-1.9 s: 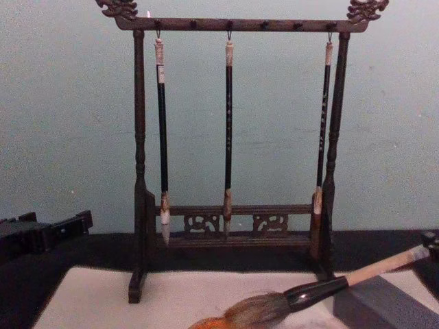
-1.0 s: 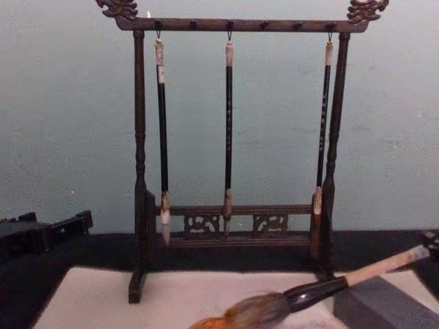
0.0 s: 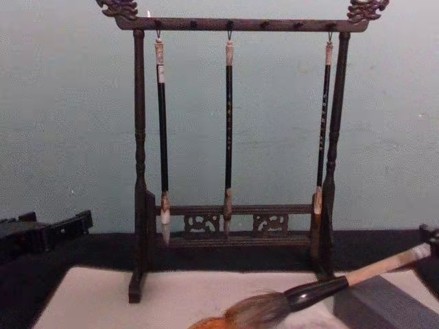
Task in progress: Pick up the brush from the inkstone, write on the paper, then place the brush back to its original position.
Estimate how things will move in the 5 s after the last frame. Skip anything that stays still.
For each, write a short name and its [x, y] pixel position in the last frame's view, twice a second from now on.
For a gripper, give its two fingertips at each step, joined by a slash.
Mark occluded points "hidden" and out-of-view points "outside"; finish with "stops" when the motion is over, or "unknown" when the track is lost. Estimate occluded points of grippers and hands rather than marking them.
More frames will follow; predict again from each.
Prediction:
robot's right gripper: [425, 227]/outside [436, 224]/outside outside outside outside outside [432, 234]/outside [414, 238]/[426, 276] [397, 241]/[410, 279] [391, 236]/[403, 273] [389, 233]/[401, 270]

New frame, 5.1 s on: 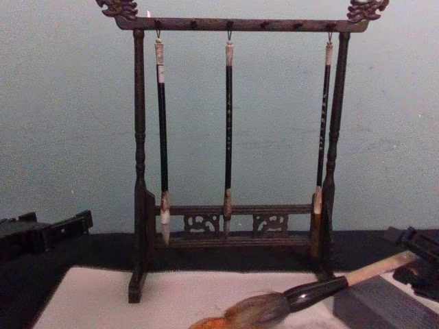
large calligraphy brush with light wooden handle: [322, 289] [322, 289] [323, 289] [324, 289] [326, 279] [327, 269] [329, 259] [318, 247] [305, 244] [286, 276] [268, 308]
robot's right gripper: [390, 233]/[401, 270] [391, 241]/[398, 262] [396, 249]/[398, 256] [397, 249]/[399, 256] [411, 229]/[413, 235] [398, 192]/[401, 197] [369, 183]/[374, 184] [356, 156]/[362, 155] [326, 162]/[332, 158] [279, 219]/[286, 210] [271, 239]/[278, 230]

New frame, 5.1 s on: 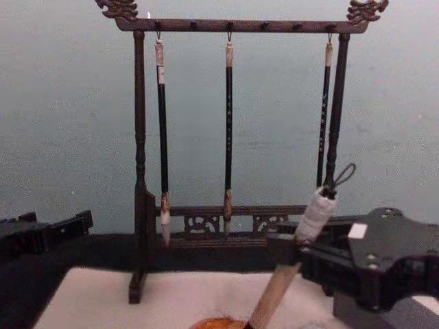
large calligraphy brush with light wooden handle: [264, 314] [296, 313] [336, 302] [340, 288] [296, 269] [300, 291] [303, 312] [303, 325] [294, 306] [285, 286] [290, 291]
robot's right gripper: [275, 239]/[282, 231] [313, 241]/[319, 234] [357, 235]/[362, 228] [382, 198]/[387, 192] [325, 181]/[331, 175] [265, 243]/[271, 235] [277, 274]/[283, 267] [344, 261]/[348, 255] [396, 216]/[399, 212] [349, 178]/[353, 173] [274, 240]/[280, 234]

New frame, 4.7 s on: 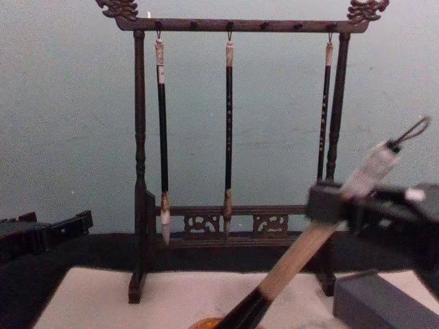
large calligraphy brush with light wooden handle: [281, 278] [296, 299] [312, 321] [330, 319] [324, 293] [295, 255] [282, 231] [296, 244] [304, 259] [308, 271] [311, 278]
robot's right gripper: [309, 198]/[314, 193] [275, 259]/[280, 252] [327, 259]/[331, 254] [369, 247]/[373, 243] [374, 204]/[378, 201] [338, 170]/[343, 168] [341, 145]/[345, 147] [350, 168]/[354, 171] [358, 189]/[362, 193] [362, 206]/[365, 210] [367, 212]/[370, 216]

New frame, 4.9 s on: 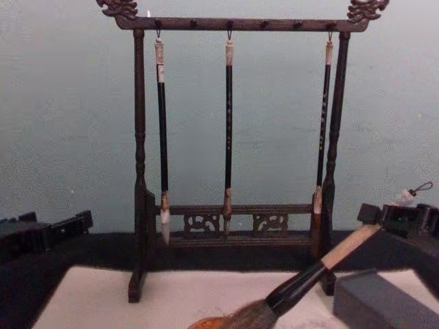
large calligraphy brush with light wooden handle: [310, 277] [313, 281] [318, 285] [322, 287] [324, 291] [327, 294] stops
robot's right gripper: [366, 211]/[370, 215] [372, 219]/[376, 223] [377, 227]/[381, 231] [385, 232]/[389, 236] [391, 240]/[395, 244] [394, 246]/[399, 250] [395, 247]/[399, 251] [385, 241]/[403, 255] [392, 240]/[420, 261] [417, 245]/outside [431, 238]/outside

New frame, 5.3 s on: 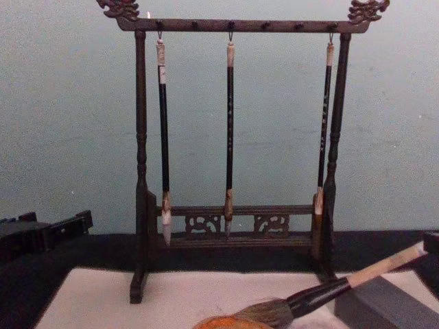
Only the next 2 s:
robot's right gripper: [429, 237]/outside [412, 235]/outside [388, 248]/[438, 215] [362, 270]/[412, 230] [363, 269]/[413, 230]

